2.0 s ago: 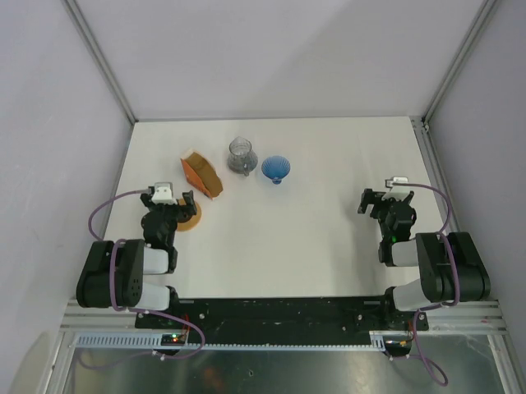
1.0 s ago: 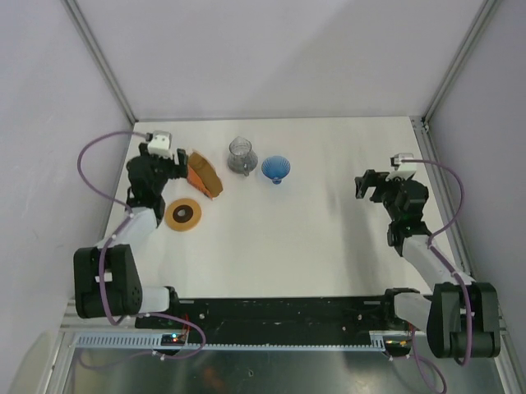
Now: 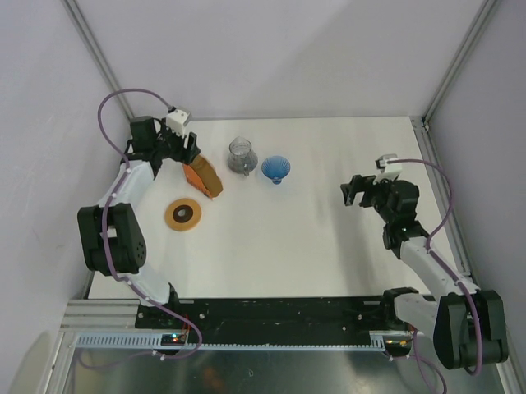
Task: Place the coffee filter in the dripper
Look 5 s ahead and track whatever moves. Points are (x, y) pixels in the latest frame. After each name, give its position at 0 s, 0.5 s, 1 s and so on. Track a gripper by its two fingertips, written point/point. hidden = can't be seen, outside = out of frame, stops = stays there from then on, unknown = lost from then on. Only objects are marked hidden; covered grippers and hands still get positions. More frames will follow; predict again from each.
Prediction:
glass carafe: (242, 157) (242, 157) (242, 157) hidden (242, 157) (242, 159) (242, 160) (240, 193) (238, 231) (245, 241) (249, 240)
robot's left gripper: (184, 142)/(199, 151) (183, 142)/(199, 150) (177, 138)/(193, 147) (176, 142)/(193, 151) (175, 140)/(193, 150) (173, 138)/(192, 149) (163, 140)/(184, 150) (165, 150)/(186, 158) (168, 163)/(189, 170) (171, 166)/(191, 174) (176, 193)/(190, 200)
robot's right gripper: (341, 185)/(367, 180) (271, 163)/(293, 154) (231, 162)/(244, 156) (234, 168)/(248, 162) (242, 169)/(246, 167) (242, 169)/(245, 168) (241, 148)/(244, 146) (257, 208)/(259, 205) (254, 238)/(255, 235) (264, 245)/(264, 242) (271, 245)/(271, 236)

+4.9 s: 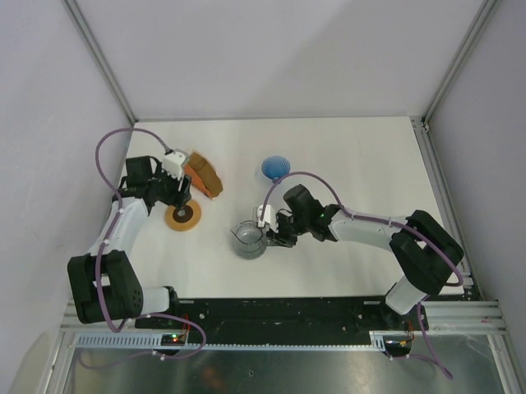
wooden ring holder: (182, 214) (182, 214) (182, 214) (182, 210) (178, 209) (225, 218) (245, 233) stops
robot's left gripper: (175, 189)/(190, 197) (175, 205)/(189, 212) (172, 207)/(180, 210) (178, 206)/(178, 206) (172, 206)/(172, 206) (224, 210)/(224, 210) (246, 227)/(246, 227) (246, 224)/(246, 224) (247, 222)/(248, 224) (242, 216)/(246, 226) (242, 201)/(250, 215)
robot's right gripper: (270, 244)/(270, 237) (272, 252)/(272, 230) (272, 243)/(274, 213) (275, 233)/(282, 203) (279, 221)/(289, 191) (282, 214)/(295, 187) (290, 212)/(304, 185) (292, 211)/(307, 184) (292, 211)/(307, 184) (295, 199)/(313, 175) (298, 183)/(319, 165)

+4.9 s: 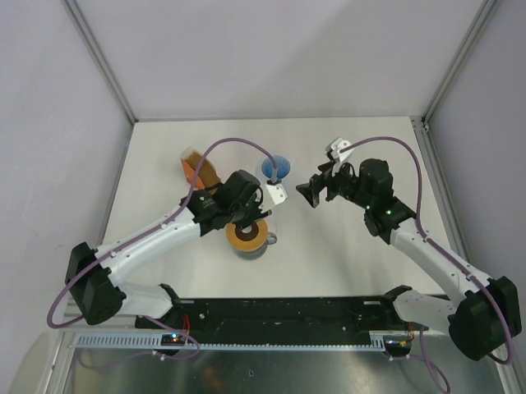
blue ribbed dripper: (275, 169) (275, 169) (275, 169) (274, 167) (273, 163) (264, 174) (245, 208) (244, 215) stops
robot's left gripper: (244, 204)/(250, 216) (206, 174)/(220, 184) (201, 180)/(216, 188) (201, 180)/(215, 188) (201, 179)/(215, 188) (190, 178)/(205, 185) (186, 178)/(202, 185) (187, 178)/(203, 185) (208, 181)/(221, 189) (228, 202)/(237, 211) (233, 209)/(233, 209)
robot's right gripper: (297, 186)/(318, 167) (295, 155)/(317, 151) (278, 160)/(300, 157) (280, 169)/(291, 167) (285, 167)/(286, 167) (267, 161)/(268, 161) (249, 205)/(250, 205) (248, 213)/(249, 212) stops

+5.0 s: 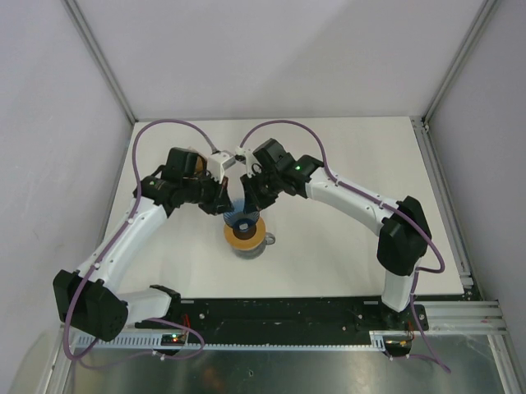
robot's left gripper: (233, 209)/(233, 209) (236, 210)/(236, 210) (235, 210)/(235, 210) (236, 210)/(236, 210) (236, 210)/(236, 210) (237, 210)/(237, 210) (237, 212)/(237, 212) (236, 210)/(236, 210) (230, 210)/(235, 216) (226, 202)/(234, 210) (217, 185)/(229, 195)
robot's right gripper: (246, 212)/(247, 211) (249, 212)/(249, 212) (249, 212)/(249, 212) (249, 213)/(250, 212) (249, 212)/(250, 212) (249, 213)/(250, 213) (249, 216)/(250, 215) (248, 216)/(249, 215) (247, 215)/(248, 214) (244, 216)/(251, 212) (234, 209)/(246, 201)

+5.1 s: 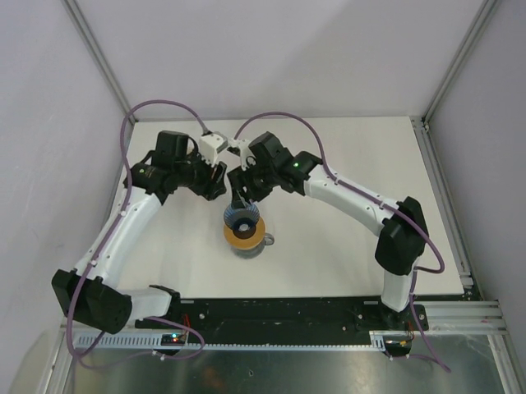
robot's left gripper: (212, 180)/(225, 190) (193, 170)/(207, 172) (195, 182)/(202, 181) (202, 188)/(206, 187) (203, 190)/(205, 189) (203, 187)/(206, 187) (203, 185)/(205, 185) (203, 184)/(203, 184) (202, 184)/(202, 184) stops
robot's right gripper: (232, 207)/(245, 198) (244, 178)/(266, 162) (261, 168)/(286, 156) (263, 168)/(287, 157) (264, 170)/(289, 159) (263, 171)/(287, 160) (263, 172)/(287, 161) (262, 173)/(285, 162) stops

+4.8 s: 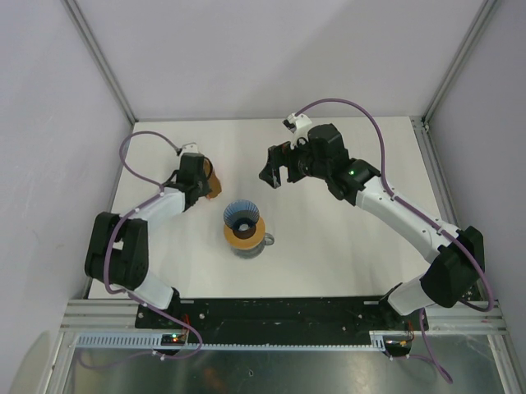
orange pack of brown coffee filters: (201, 175) (201, 175) (201, 174) (201, 174) (201, 174) (200, 174) (199, 175) (203, 176) (220, 180) (233, 183) (253, 182)
robot's left gripper: (201, 187)/(201, 187) (202, 188)/(202, 188) (203, 183)/(203, 183) (179, 171)/(196, 168) (173, 170)/(185, 166) (177, 165)/(188, 160) (182, 164)/(184, 163) (184, 164)/(184, 164) (204, 173)/(204, 173) (222, 169)/(222, 169) (238, 160)/(238, 160)
robot's right gripper: (260, 175)/(283, 164) (260, 175)/(283, 164) (260, 176)/(282, 164) (246, 166)/(266, 153) (219, 170)/(238, 157) (219, 174)/(237, 161) (219, 174)/(238, 161) (215, 178)/(233, 165) (204, 189)/(222, 173) (228, 185)/(249, 171) (245, 180)/(267, 168)

